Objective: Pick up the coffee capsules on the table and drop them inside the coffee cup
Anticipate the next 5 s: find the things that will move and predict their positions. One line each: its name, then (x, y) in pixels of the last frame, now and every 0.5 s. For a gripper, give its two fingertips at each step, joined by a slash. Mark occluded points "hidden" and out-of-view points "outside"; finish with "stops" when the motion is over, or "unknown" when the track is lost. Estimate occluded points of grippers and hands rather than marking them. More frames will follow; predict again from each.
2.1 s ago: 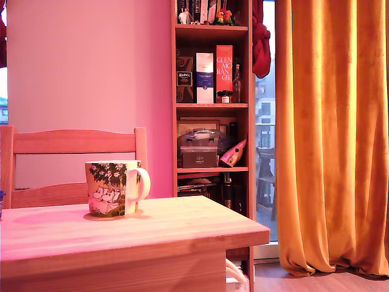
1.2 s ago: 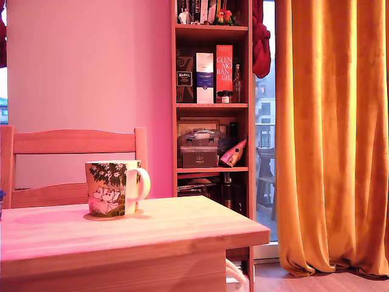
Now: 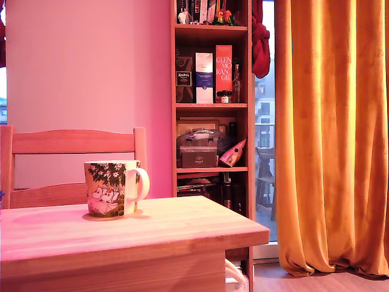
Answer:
blue coffee capsule: (1, 206) (1, 206) (1, 206) (1, 206) hidden hidden hidden hidden hidden hidden (20, 126)
gripper: outside outside outside outside outside outside outside outside/(11, 215) outside/(1, 216) (16, 179)/(30, 178) (16, 129)/(29, 127)

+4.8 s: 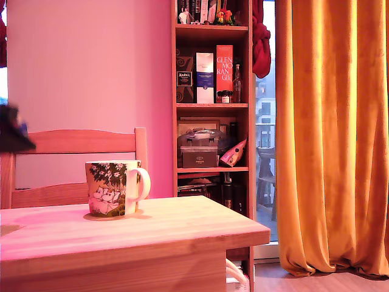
blue coffee capsule: (15, 136) (29, 113) (84, 82) (108, 117) (107, 139) hidden hidden hidden hidden hidden hidden
gripper: (18, 149)/(32, 146) (39, 126)/(50, 122) (94, 100)/(104, 96) (113, 136)/(123, 132) (110, 154)/(120, 150) (107, 158)/(120, 153) (101, 150)/(118, 144) (93, 119)/(93, 119) (26, 68)/(26, 68) outside outside

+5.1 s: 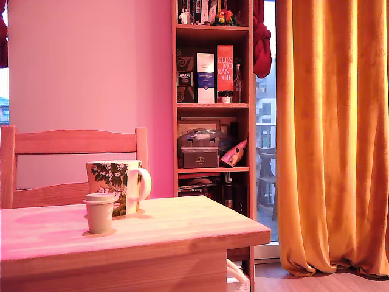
gripper: outside outside outside outside outside outside/(12, 108) (0, 134)/(43, 118) (18, 159)/(54, 154) (45, 191)/(77, 192) (55, 229)/(86, 233) (58, 225)/(90, 229)

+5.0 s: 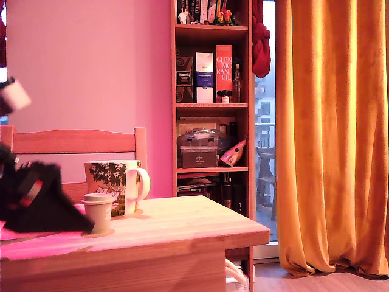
cream coffee capsule: (100, 213) (100, 213) (100, 213) (100, 213) (98, 213) (95, 212) (94, 195) (94, 124) (102, 96) (113, 125) (108, 138)
gripper: (58, 225)/(90, 229) (54, 212)/(86, 215) (71, 224)/(101, 227) (84, 222)/(112, 225) (87, 222)/(111, 225) (94, 224)/(103, 225) (98, 217)/(107, 216) (92, 136)/(102, 134) (107, 104)/(117, 103) (115, 134)/(124, 133) (107, 152)/(117, 151)

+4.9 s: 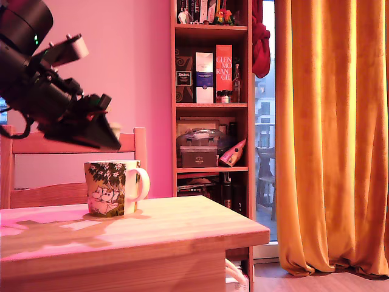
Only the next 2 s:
cream coffee capsule: (109, 137) (107, 142) (106, 145) hidden hidden
gripper: (108, 148)/(118, 148) (106, 153)/(116, 152) (100, 158)/(117, 157) (90, 160)/(115, 159) (85, 118)/(89, 117)

